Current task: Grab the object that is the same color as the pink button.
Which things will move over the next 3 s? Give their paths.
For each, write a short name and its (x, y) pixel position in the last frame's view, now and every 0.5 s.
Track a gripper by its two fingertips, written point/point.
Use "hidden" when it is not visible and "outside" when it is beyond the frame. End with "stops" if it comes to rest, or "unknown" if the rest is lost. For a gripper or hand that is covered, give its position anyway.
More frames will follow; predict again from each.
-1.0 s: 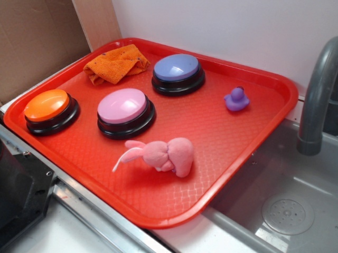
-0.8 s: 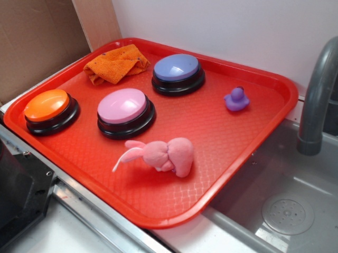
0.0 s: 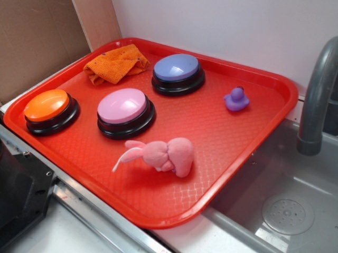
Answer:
pink plush bunny: (163, 155) (163, 155) (163, 155) (164, 156) (165, 156) (164, 154) (152, 138)
robot's right gripper: outside (147, 28)/(155, 53) (168, 121)/(162, 153) (172, 150)/(166, 183) (150, 137)/(147, 167) (163, 160)/(159, 191) (160, 159)/(158, 179)

